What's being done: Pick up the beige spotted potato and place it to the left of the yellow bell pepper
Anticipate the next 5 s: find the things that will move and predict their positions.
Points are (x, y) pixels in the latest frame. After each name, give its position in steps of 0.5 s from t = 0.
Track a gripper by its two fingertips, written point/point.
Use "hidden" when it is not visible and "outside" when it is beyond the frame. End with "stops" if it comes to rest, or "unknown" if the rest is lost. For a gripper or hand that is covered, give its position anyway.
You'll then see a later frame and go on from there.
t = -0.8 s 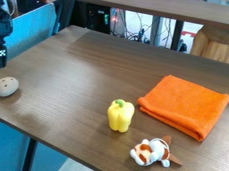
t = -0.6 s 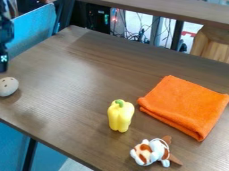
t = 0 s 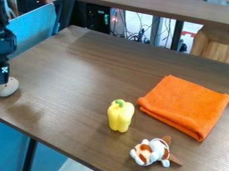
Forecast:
beige spotted potato: (6, 87) (8, 86) (10, 82) (26, 78) (55, 90) (69, 102) (72, 109) (72, 111) (71, 111) (69, 109) (69, 110)
black robot gripper: (2, 84)/(0, 74) (7, 93)/(0, 84) (8, 92)/(3, 84) (25, 90)/(21, 82) (53, 103)/(51, 94) (66, 114)/(64, 105) (67, 119)/(66, 110) (65, 116)/(62, 106) (67, 101)/(62, 90) (86, 75)/(75, 65) (113, 61)/(97, 53)

